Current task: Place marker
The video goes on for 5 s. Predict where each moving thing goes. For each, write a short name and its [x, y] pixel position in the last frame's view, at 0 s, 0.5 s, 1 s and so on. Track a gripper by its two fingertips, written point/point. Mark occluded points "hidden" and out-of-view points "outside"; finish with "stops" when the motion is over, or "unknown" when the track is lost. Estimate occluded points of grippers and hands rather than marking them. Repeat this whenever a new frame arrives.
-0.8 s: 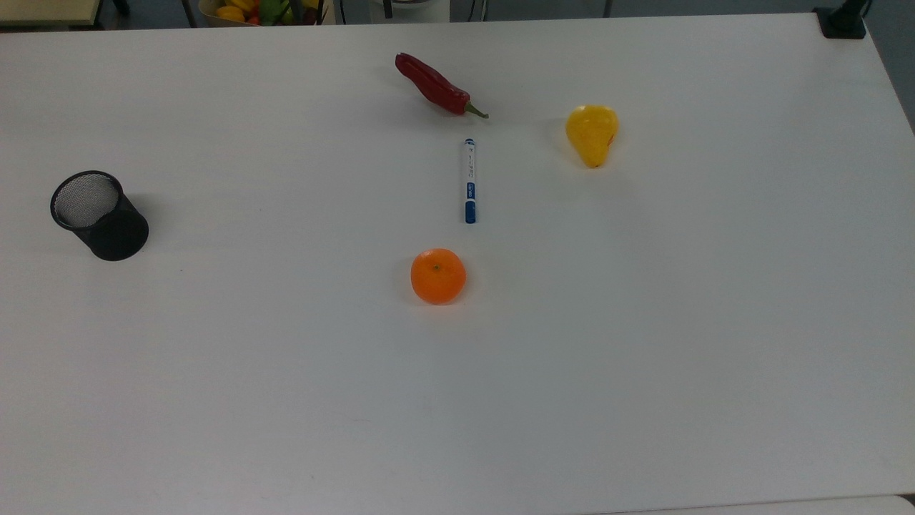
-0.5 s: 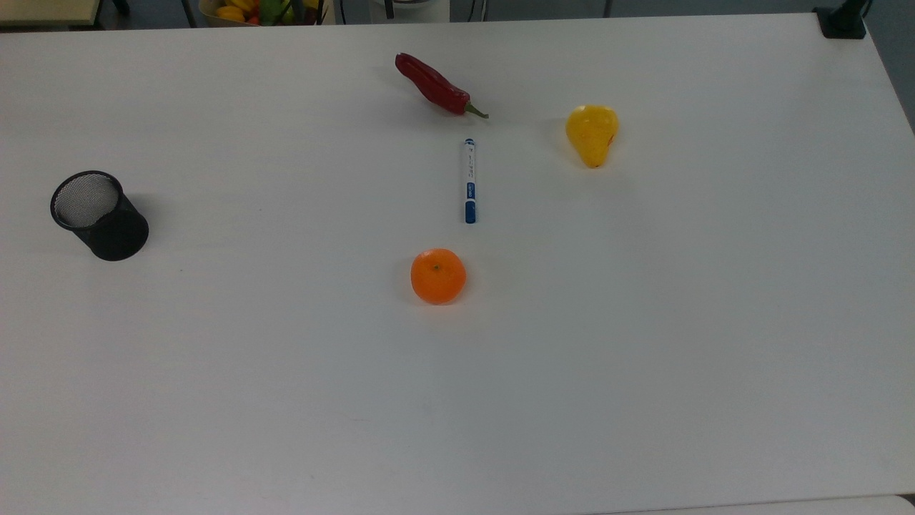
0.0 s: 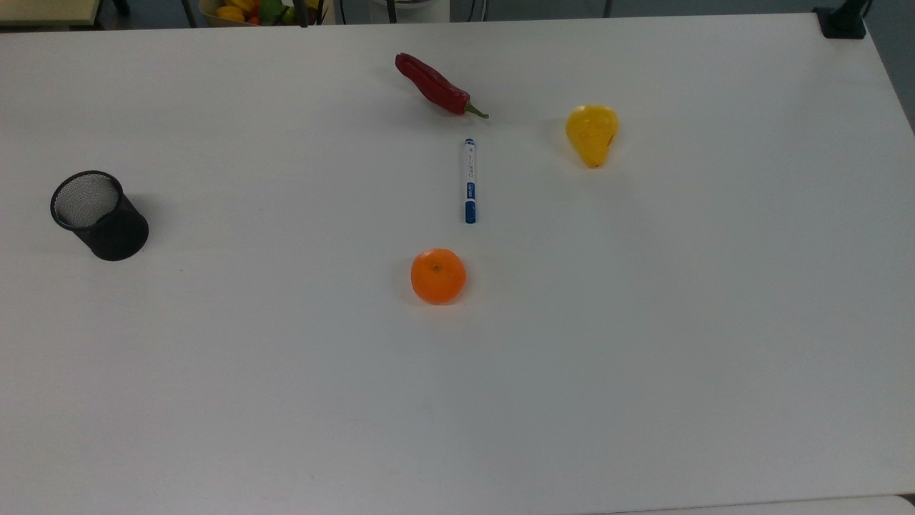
blue and white marker: [470, 180] [470, 180] [470, 180] [470, 180] [470, 180] [467, 180] [464, 180] [459, 176] [427, 122] [386, 45] [357, 22]
gripper: [305, 24]/[386, 20] [357, 55]/[431, 46] [411, 121]/[479, 111] [432, 164]/[495, 160] [436, 193]/[495, 196] [439, 204]/[487, 207] [457, 210]/[468, 210] [455, 209]/[466, 210] [417, 151]/[430, 152] [365, 69]/[378, 71] [337, 49]/[351, 50]

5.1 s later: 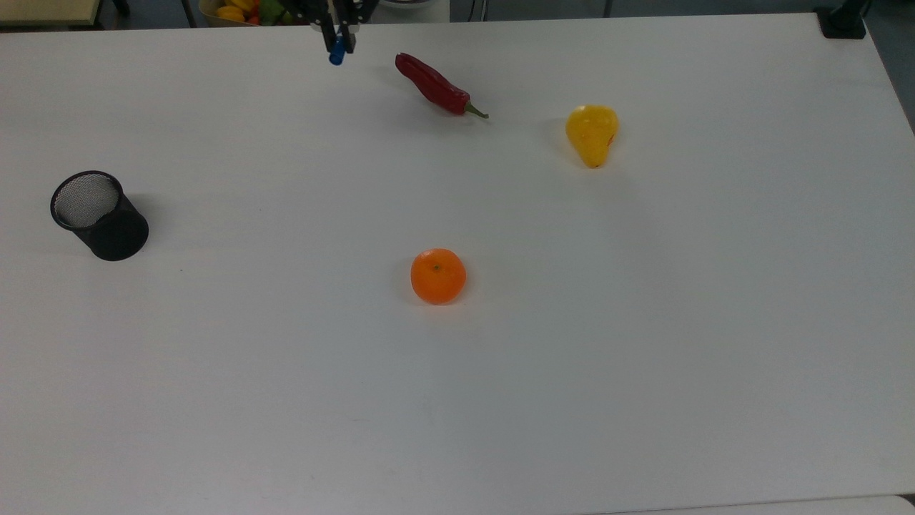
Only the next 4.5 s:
blue and white marker: [352, 19] [270, 27] [135, 79] [58, 146] [31, 174] [56, 196] [86, 213] stops
gripper: [329, 49]/[343, 50] [238, 55]/[252, 57] [100, 93]/[113, 98] [21, 154]/[33, 160] outside/[4, 184] [21, 202]/[31, 209] [27, 197]/[56, 217] [8, 172]/[62, 208] [9, 95]/[64, 126] [98, 40]/[150, 66]

